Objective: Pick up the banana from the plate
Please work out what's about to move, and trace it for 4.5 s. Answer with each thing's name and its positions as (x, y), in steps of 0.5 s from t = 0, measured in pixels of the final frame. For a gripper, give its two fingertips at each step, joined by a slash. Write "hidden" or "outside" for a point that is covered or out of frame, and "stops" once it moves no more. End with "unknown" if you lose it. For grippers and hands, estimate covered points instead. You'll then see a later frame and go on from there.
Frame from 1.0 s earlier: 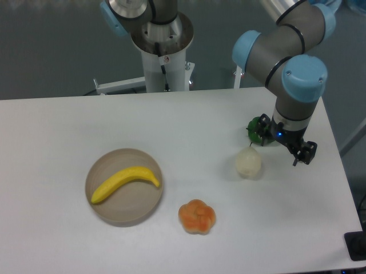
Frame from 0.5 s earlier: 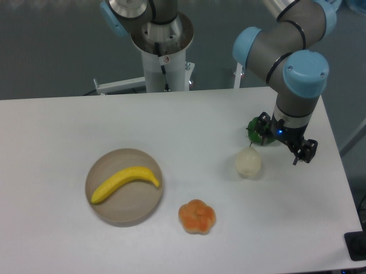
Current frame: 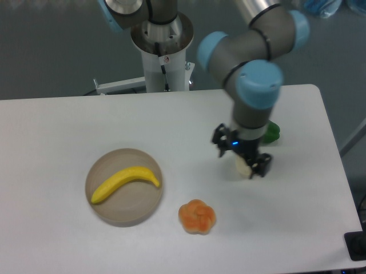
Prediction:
yellow banana: (124, 181) (124, 181) (124, 181) (124, 181) (124, 178) (129, 175) (178, 165) (227, 162) (263, 165) (274, 162)
gripper: (251, 176)/(222, 156) (175, 192)/(152, 170) (135, 191)/(117, 168) (131, 185)/(111, 166) (125, 178)/(117, 172) (126, 175)/(123, 172) (179, 164)/(175, 162) (227, 161)/(224, 160) (261, 166)/(259, 164) (273, 161)/(270, 160)

